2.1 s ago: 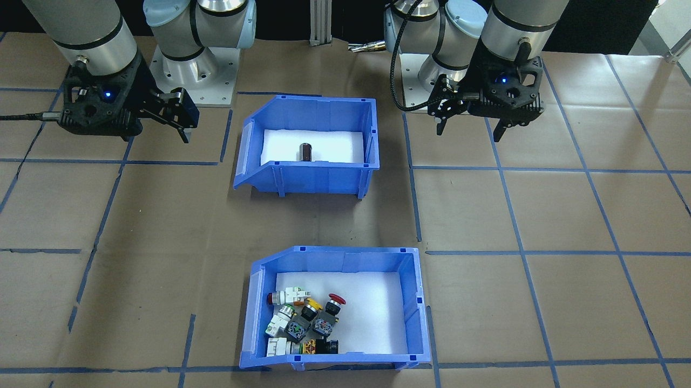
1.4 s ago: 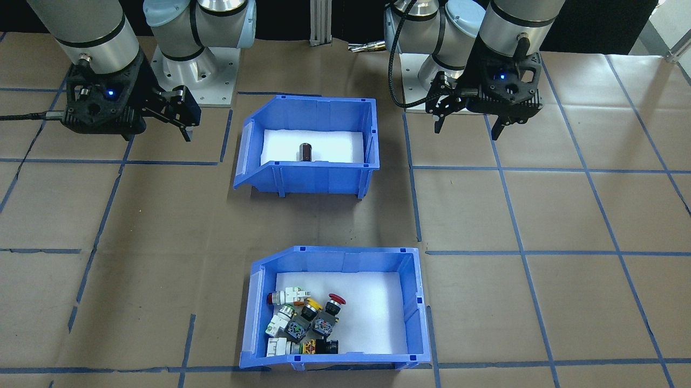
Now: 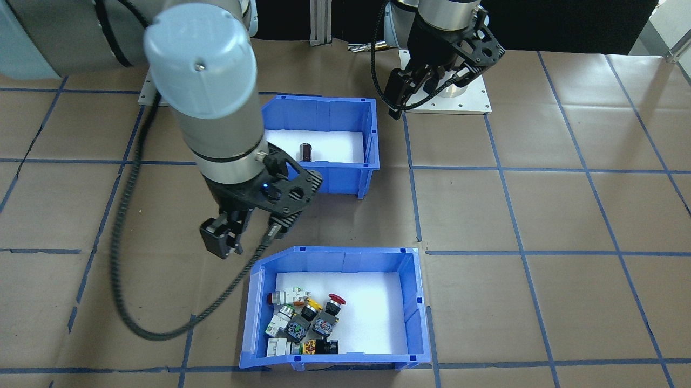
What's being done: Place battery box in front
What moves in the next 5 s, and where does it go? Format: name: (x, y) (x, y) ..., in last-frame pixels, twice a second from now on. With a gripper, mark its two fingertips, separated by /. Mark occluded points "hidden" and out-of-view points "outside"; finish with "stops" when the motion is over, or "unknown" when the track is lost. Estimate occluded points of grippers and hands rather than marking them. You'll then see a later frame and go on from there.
blue bin with dark batteries: (309, 147) (309, 147) (309, 147) (309, 147) (309, 147) (309, 147) (309, 147) (319, 148) (353, 154) (373, 169) (364, 205)
blue bin with push buttons: (336, 307) (336, 307) (336, 307) (336, 307) (336, 307) (336, 307) (337, 310) (315, 316) (242, 326) (145, 298) (119, 267)
left gripper: (223, 258)/(240, 244) (299, 267)/(307, 246) (343, 279)/(347, 256) (362, 286)/(364, 263) (359, 288)/(361, 264) (356, 289)/(357, 265) (358, 283)/(358, 268) (335, 280)/(336, 270) (263, 284)/(265, 274) (154, 251)/(157, 241) (127, 222)/(130, 213)
right gripper: (394, 119)/(434, 99) (379, 96)/(403, 80) (362, 89)/(375, 73) (351, 90)/(357, 75) (344, 97)/(348, 81) (337, 103)/(339, 88) (336, 108)/(337, 98) (344, 113)/(345, 107) (374, 119)/(375, 113) (396, 133)/(398, 127) (384, 164)/(386, 157)

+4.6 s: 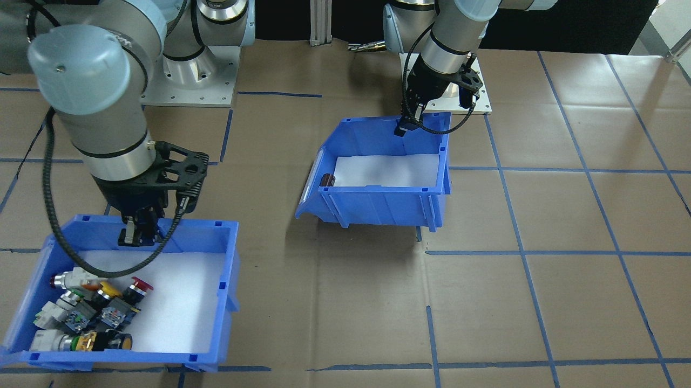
blue bin with dark batteries: (377, 171) (361, 212) (345, 253) (325, 280) (309, 294) (305, 308) (307, 311) (312, 311) stops
blue bin with push buttons: (126, 292) (117, 262) (107, 232) (102, 215) (101, 208) (104, 198) (121, 186) (144, 174) (167, 161) (186, 162) (216, 160)
left gripper: (134, 245)/(137, 235) (125, 217)/(128, 208) (117, 190)/(120, 182) (110, 174)/(113, 167) (109, 168)/(112, 161) (115, 157)/(117, 151) (133, 147)/(135, 140) (155, 136)/(157, 130) (178, 126)/(179, 119) (195, 126)/(197, 119) (227, 125)/(228, 119)
right gripper: (399, 136)/(402, 129) (381, 171)/(382, 164) (362, 206)/(363, 198) (343, 230)/(342, 223) (329, 244)/(326, 236) (322, 256)/(319, 249) (336, 256)/(336, 247) (359, 252)/(364, 240) (383, 247)/(391, 233) (422, 220)/(462, 204) (447, 197)/(499, 189)

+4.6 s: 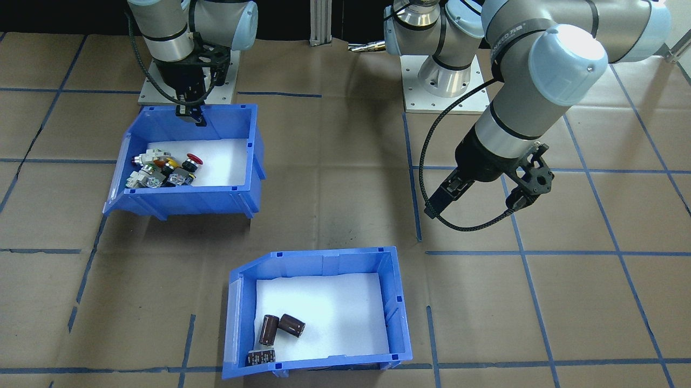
blue bin with push buttons: (189, 162) (223, 160) (253, 162) (274, 170) (276, 171) stops
left gripper: (199, 126)/(200, 120) (234, 125)/(235, 118) (265, 127)/(266, 121) (284, 136)/(284, 129) (284, 139)/(285, 129) (285, 142)/(286, 128) (235, 134)/(254, 110) (161, 132)/(207, 112) (133, 140)/(170, 128) (154, 149)/(143, 139) (175, 159)/(116, 150)
right gripper: (430, 214)/(475, 198) (450, 193)/(505, 187) (460, 170)/(520, 172) (448, 150)/(507, 154) (443, 140)/(500, 145) (439, 130)/(493, 136) stops

